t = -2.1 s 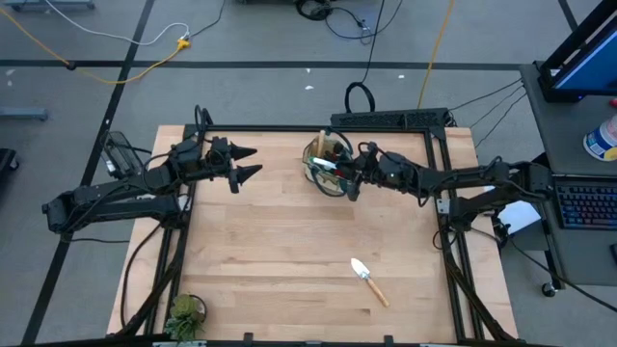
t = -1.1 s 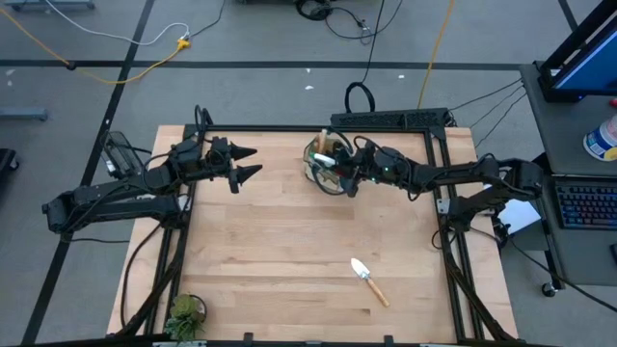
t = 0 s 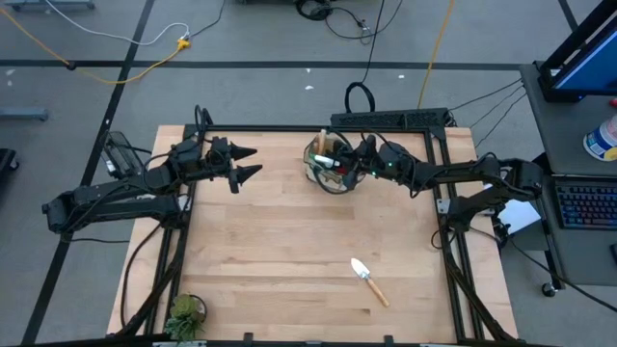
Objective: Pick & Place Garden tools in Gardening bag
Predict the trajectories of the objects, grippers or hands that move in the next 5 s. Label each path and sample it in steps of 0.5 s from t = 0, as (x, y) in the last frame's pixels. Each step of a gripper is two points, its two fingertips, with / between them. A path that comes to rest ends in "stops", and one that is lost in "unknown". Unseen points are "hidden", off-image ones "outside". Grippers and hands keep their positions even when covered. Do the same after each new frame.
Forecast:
robot's right gripper: (334, 157)/(335, 155) (333, 155)/(335, 151) (339, 149)/(342, 142) (332, 159)/(335, 152) (333, 158)/(337, 148) (335, 155)/(339, 146) (336, 148)/(337, 147) (331, 151)/(331, 151) (334, 144)/(334, 144) (344, 175)/(344, 175) (366, 229)/(366, 228)

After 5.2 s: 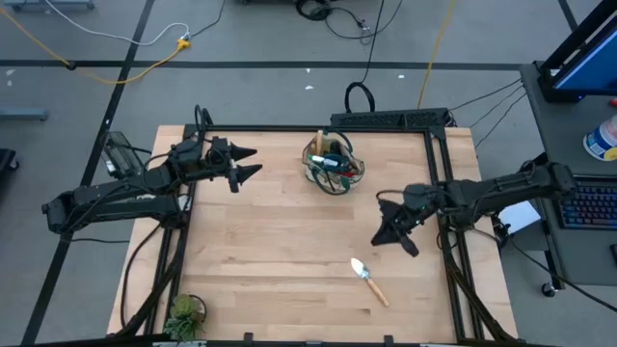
robot's right gripper: (372, 244)/(372, 242) (378, 271)/(375, 264) (380, 277)/(373, 267) (385, 270)/(376, 264) (383, 277)/(374, 275) (384, 285)/(374, 283) (381, 282)/(371, 281) (376, 288)/(367, 287) stops

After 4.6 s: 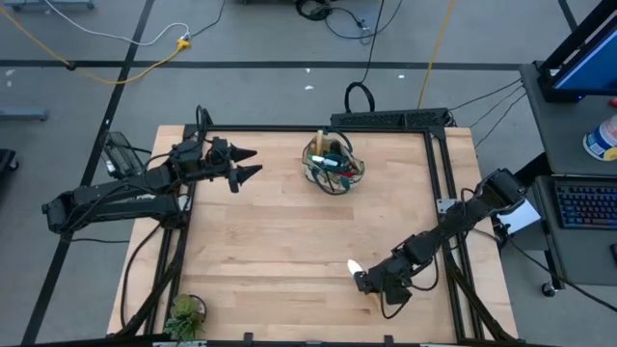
wooden-handled trowel: (365, 283) (369, 283) (367, 273) (364, 262) (358, 223) (352, 185) (349, 160) (348, 150) (346, 152) (345, 154) (343, 158)
robot's left gripper: (257, 153)/(262, 166) (257, 153)/(262, 166) (257, 153)/(262, 166) (257, 153)/(262, 166) (257, 153)/(262, 166) (257, 152)/(262, 167) (259, 152)/(262, 168) (262, 160)/(264, 178) stops
robot's right gripper: (375, 292)/(366, 293) (372, 289)/(367, 289) (368, 287)/(365, 285) (348, 266)/(346, 263) (334, 228)/(333, 225) (338, 183)/(339, 179) (343, 145)/(345, 142) (343, 148)/(344, 145) (338, 147)/(340, 144) (338, 149)/(339, 147) (336, 160)/(338, 157)

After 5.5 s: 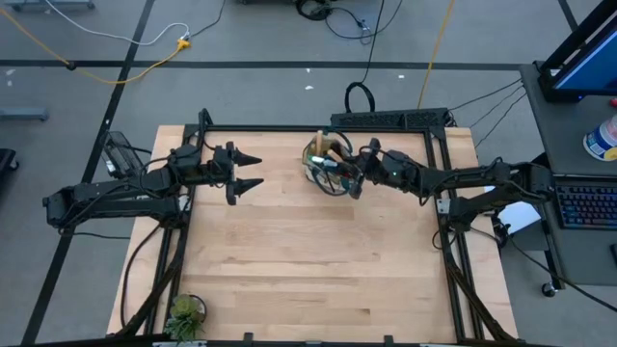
robot's left gripper: (262, 161)/(264, 179) (262, 161)/(264, 180) (262, 161)/(264, 180) (262, 161)/(264, 180) (262, 161)/(264, 180) (262, 161)/(264, 180) (263, 165)/(262, 185) (263, 168)/(260, 189) (265, 171)/(261, 190) (251, 179)/(247, 200) (241, 186)/(237, 207)
robot's right gripper: (338, 163)/(339, 160) (339, 166)/(341, 163) (340, 169)/(342, 165) (339, 170)/(342, 162) (335, 163)/(340, 152) (345, 152)/(349, 143) (365, 151)/(365, 150) (384, 161)/(384, 161) (402, 160)/(402, 160) (407, 162)/(407, 162) (407, 165)/(407, 165)

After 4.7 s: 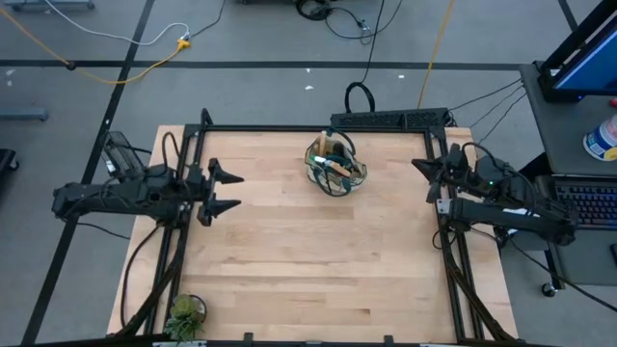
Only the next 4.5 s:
robot's left gripper: (246, 180)/(242, 201) (239, 189)/(234, 210) (239, 192)/(235, 214) (239, 192)/(234, 214) (239, 196)/(233, 218) (241, 195)/(237, 216) (243, 201)/(237, 222) stops
robot's right gripper: (411, 162)/(411, 162) (406, 167)/(406, 167) (403, 173)/(403, 173) (395, 174)/(395, 174) (393, 176)/(393, 176) (393, 179)/(393, 179) (393, 177)/(393, 177) (395, 168)/(395, 168) stops

